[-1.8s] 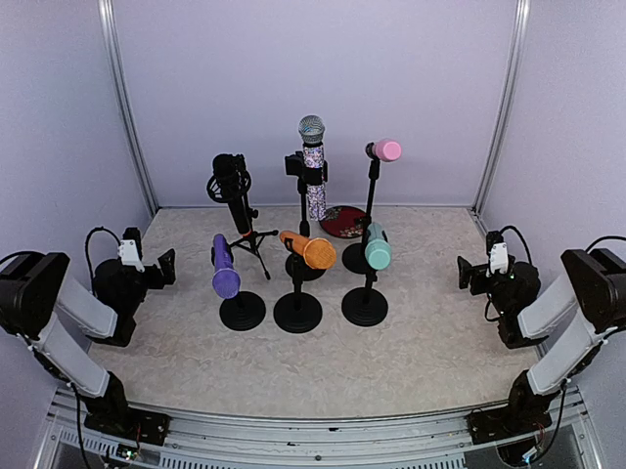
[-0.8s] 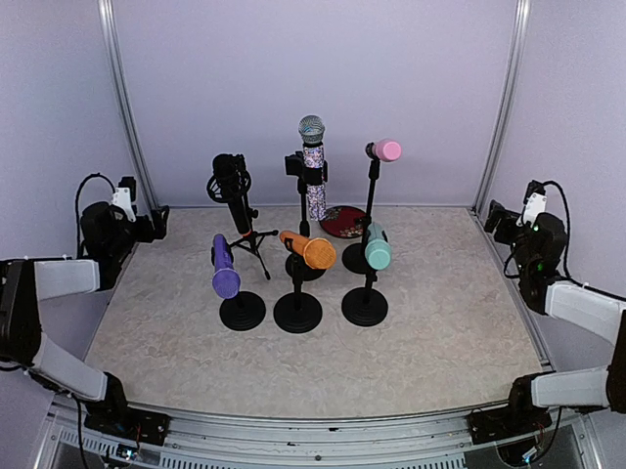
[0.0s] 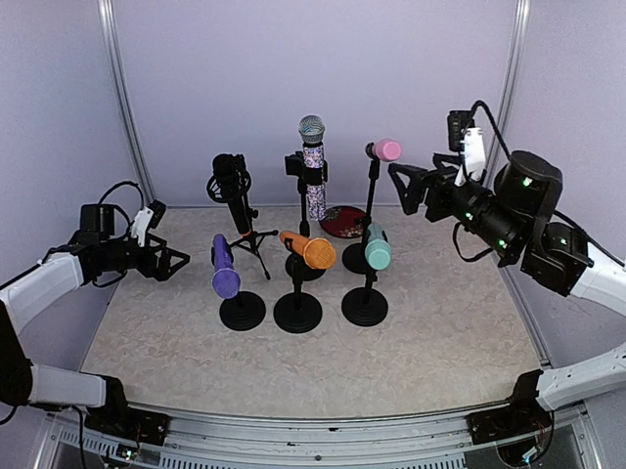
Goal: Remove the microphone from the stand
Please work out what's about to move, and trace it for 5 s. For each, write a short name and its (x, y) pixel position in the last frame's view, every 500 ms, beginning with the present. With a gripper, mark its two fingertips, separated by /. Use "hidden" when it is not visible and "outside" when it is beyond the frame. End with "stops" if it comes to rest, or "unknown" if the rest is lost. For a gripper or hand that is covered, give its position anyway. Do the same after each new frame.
purple microphone: (224, 268) (224, 268) (224, 268) (224, 268) (224, 268) hidden hidden hidden hidden (254, 273) (261, 261)
robot's left gripper: (166, 244)/(188, 258) (176, 257)/(195, 275) (177, 257)/(195, 276) (185, 255)/(201, 275) (205, 258)/(217, 278) (226, 257)/(234, 266) (233, 257)/(240, 266) (241, 265)/(243, 268) (244, 266)/(247, 270) stops
robot's right gripper: (391, 167)/(434, 158) (242, 243)/(291, 202) (212, 304)/(247, 261) (206, 292)/(236, 258) (215, 279)/(232, 260) (217, 272)/(238, 255) (223, 272)/(244, 257) (225, 269)/(246, 254) (237, 278)/(258, 262) (243, 287)/(265, 269) (249, 291)/(270, 270)

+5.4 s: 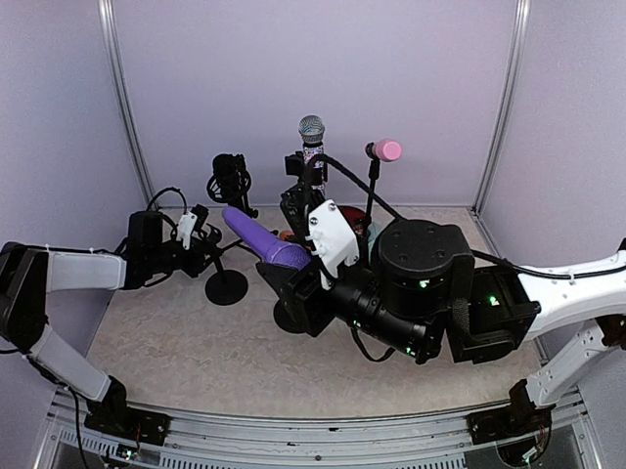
purple microphone: (267, 241) (255, 261) (234, 264) (190, 268) (164, 278) (158, 277) (148, 290) (138, 300) stops
short black round-base stand: (221, 271) (236, 303) (236, 308) (236, 308) (236, 308) (236, 308) (236, 308) (236, 308) (235, 308) (238, 326) (292, 341)
robot's left gripper: (215, 249)/(220, 252) (233, 277)/(238, 289) (183, 248)/(193, 281) (164, 240)/(166, 286) (172, 270)/(169, 302) (168, 280)/(167, 296) (142, 301)/(146, 311) (130, 301)/(137, 313) (130, 296)/(142, 316) (132, 271)/(149, 299) (156, 253)/(172, 284)
robot's right gripper: (260, 266)/(288, 244) (252, 284)/(278, 261) (232, 279)/(255, 258) (185, 283)/(204, 264) (169, 282)/(186, 265) (170, 281)/(205, 251) (185, 275)/(228, 242) (208, 291)/(239, 265) (212, 280)/(229, 267) (209, 285)/(222, 274) (257, 338)/(269, 322)

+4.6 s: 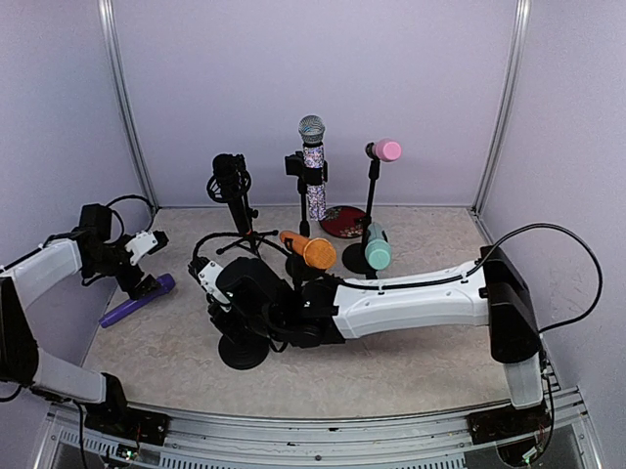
short black round-base stand: (239, 333) (314, 345) (389, 349) (436, 305) (448, 260) (435, 247) (434, 246) hidden (434, 245) stops
robot's left gripper: (142, 258)/(159, 287) (159, 247)/(175, 278) (178, 248)/(192, 280) (188, 245)/(204, 274) (185, 242)/(208, 264) (168, 226)/(197, 244) (171, 227)/(200, 244) (173, 215)/(200, 235) (182, 220)/(207, 243) (211, 241)/(232, 269) (240, 258)/(259, 289)
robot's right gripper: (212, 308)/(224, 295) (301, 332)/(314, 318) (388, 312)/(403, 303) (443, 264)/(458, 260) (446, 217)/(459, 215) (435, 213)/(449, 212) (430, 165)/(469, 165) (346, 210)/(396, 184) (287, 268)/(332, 238) (291, 253)/(315, 241) (286, 264)/(322, 247)

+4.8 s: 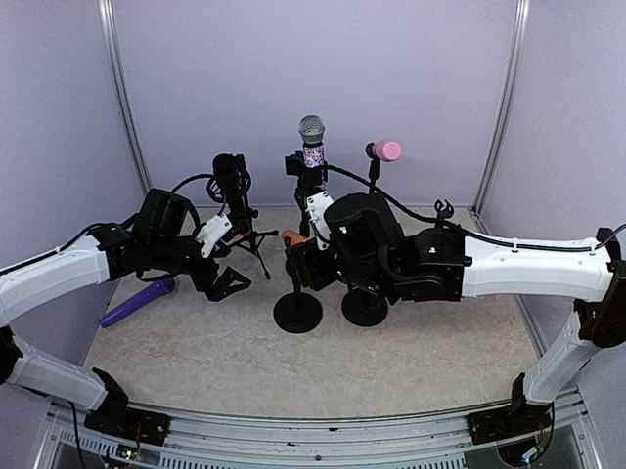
orange microphone: (310, 248) (309, 247) (310, 248) (314, 249) (317, 249) (323, 250) (328, 248) (330, 248) (318, 264) (248, 275) (195, 286)
black round-base stand: (296, 293) (296, 293) (295, 292) (293, 289) (290, 290) (291, 289) (287, 285) (275, 283) (268, 285) stops
robot's left gripper: (229, 253)/(249, 283) (248, 257)/(266, 288) (265, 254)/(281, 281) (285, 249)/(300, 270) (293, 259)/(297, 265) (295, 255)/(299, 261) (291, 259)/(296, 266) (276, 255)/(281, 261) (246, 259)/(260, 291) (224, 268)/(221, 310) (211, 292)/(208, 307)
robot's right gripper: (287, 253)/(317, 239) (293, 259)/(316, 248) (290, 256)/(312, 246) (290, 255)/(312, 247) (292, 254)/(315, 247) (300, 256)/(322, 248) (308, 270)/(330, 259) (327, 266)/(348, 254) (320, 279)/(341, 265) (241, 291)/(258, 277) (208, 292)/(226, 277)

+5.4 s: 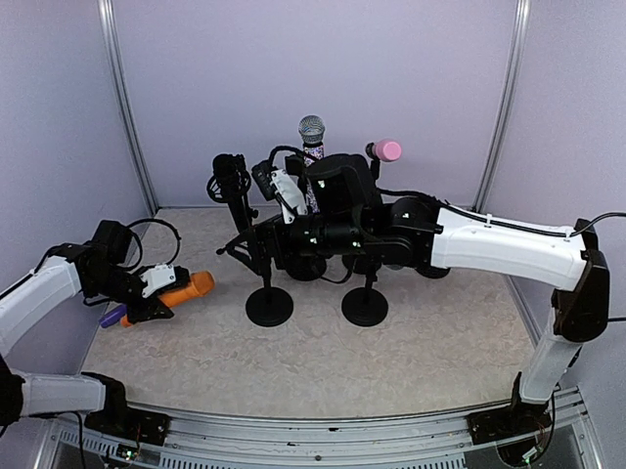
orange microphone: (169, 298) (146, 316) stops
black round-base stand: (268, 285) (268, 285) (268, 285) (268, 285) (304, 301) (356, 323) (408, 319) (446, 283) (456, 263) (466, 266) (466, 272)
robot's left gripper: (169, 302)/(171, 314) (140, 320)/(145, 330) (139, 303)/(149, 327) (159, 275)/(169, 300) (173, 267)/(183, 293) (178, 267)/(187, 295) (179, 266)/(189, 294) (181, 259)/(192, 290) (174, 241)/(192, 272) stops
robot's right gripper: (228, 249)/(264, 231) (240, 248)/(273, 227) (251, 242)/(274, 226) (251, 246)/(261, 238) (268, 251)/(280, 242) (366, 253)/(378, 246) (432, 250)/(445, 244) (464, 211)/(478, 208) (469, 188)/(482, 187) (486, 188)/(499, 188) (468, 202)/(505, 201)

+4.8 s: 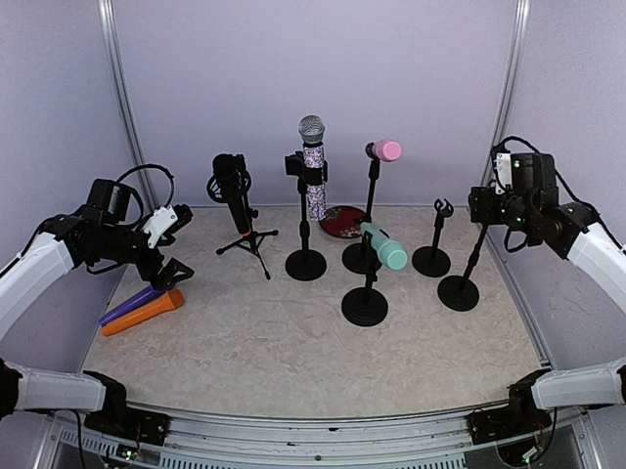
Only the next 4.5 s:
mint green microphone: (385, 246) (385, 246) (385, 246) (385, 246) (385, 246) (365, 244) (338, 240) (261, 248) hidden hidden
black round-base stand: (366, 288) (366, 288) (366, 288) (366, 288) (366, 288) (349, 289) (325, 290) (264, 298) (237, 302) (234, 303)
robot's left gripper: (174, 242)/(192, 273) (176, 244)/(193, 274) (175, 245)/(195, 273) (177, 243)/(196, 270) (180, 243)/(199, 270) (188, 246)/(204, 273) (192, 242)/(208, 267) (208, 245)/(220, 269) (217, 251)/(227, 266) (226, 260)/(229, 266)
robot's right gripper: (471, 197)/(503, 197) (476, 171)/(513, 171) (414, 243)/(450, 220) (388, 293)/(423, 257) (374, 269)/(408, 244) (372, 254)/(392, 242) (329, 246)/(349, 232) (250, 255)/(268, 237) (212, 257)/(231, 239) (211, 257)/(230, 239)

